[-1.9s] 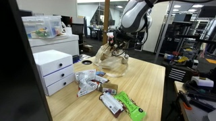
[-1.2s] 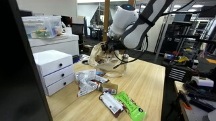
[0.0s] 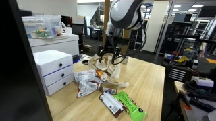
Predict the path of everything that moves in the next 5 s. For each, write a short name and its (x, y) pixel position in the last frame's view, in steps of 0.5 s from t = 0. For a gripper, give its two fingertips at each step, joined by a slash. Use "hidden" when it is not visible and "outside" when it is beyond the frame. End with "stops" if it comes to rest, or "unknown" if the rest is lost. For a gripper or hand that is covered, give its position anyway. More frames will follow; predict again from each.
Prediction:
cream canvas tote bag: (106, 68) (109, 68) (112, 67) (115, 67) stops
orange and white snack bar: (101, 75) (102, 74) (105, 74) (109, 74) stops
gripper: (112, 62)/(101, 62) (121, 63)/(111, 64) (125, 64)/(120, 65) (124, 64)/(123, 64) (122, 59)/(117, 59) (119, 54)/(109, 54) (114, 58)/(104, 59) (117, 64)/(106, 66) (119, 68)/(108, 71) (117, 70)/(106, 73) (114, 72)/(106, 74)

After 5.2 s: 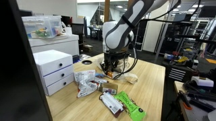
gripper: (112, 73)/(107, 74) (112, 72)/(107, 74) (112, 71)/(107, 72) (112, 67)/(107, 69) (114, 66)/(105, 68) (113, 66)/(103, 69) (114, 68)/(105, 71) (116, 70)/(107, 74) (118, 70)/(109, 74) (121, 68)/(112, 74) (118, 70)/(113, 74)

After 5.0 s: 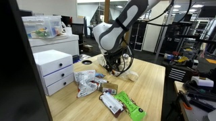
orange and white snack bar: (114, 72) (114, 71) hidden hidden (110, 63) (108, 66) (110, 72) (111, 75) stops
gripper: (118, 70)/(113, 74) (117, 70)/(115, 72) (117, 69)/(115, 71) (115, 67)/(113, 68) (111, 60)/(110, 61) (104, 63)/(103, 64) (106, 63)/(99, 67) (116, 62)/(106, 67) (121, 65)/(112, 70) (123, 68)/(114, 73) (122, 66)/(113, 70)

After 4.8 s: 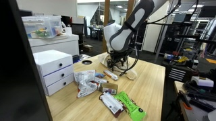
gripper: (122, 66)/(113, 70) (120, 68)/(113, 70) (116, 70)/(115, 70) (113, 70)/(113, 70) (115, 69)/(111, 71) (117, 62)/(109, 66) (119, 55)/(110, 57) (117, 59)/(114, 60) (111, 63)/(111, 63) (111, 65)/(111, 65) (113, 63)/(113, 63)

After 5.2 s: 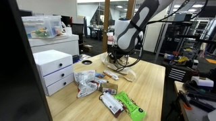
gripper: (114, 63)/(114, 63) (117, 62)/(117, 62) (122, 60)/(122, 60) (124, 60)/(124, 60) (121, 59)/(120, 59) (117, 58)/(117, 58) (119, 63)/(119, 63) (122, 65)/(122, 65) (124, 68)/(124, 68) (124, 67)/(124, 67) (125, 67)/(122, 67)

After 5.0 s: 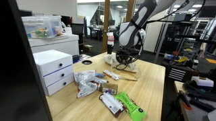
dark blue snack packet: hidden hidden hidden hidden hidden hidden hidden hidden hidden (127, 63) (125, 58)
gripper: (125, 67)/(122, 67) (123, 65)/(120, 65) (122, 64)/(118, 63) (121, 65)/(115, 65) (121, 67)/(116, 67) (118, 67)/(117, 67) (117, 66)/(117, 66) (117, 62)/(116, 62) (121, 61)/(121, 61) (135, 61)/(134, 61) (133, 56)/(133, 56)

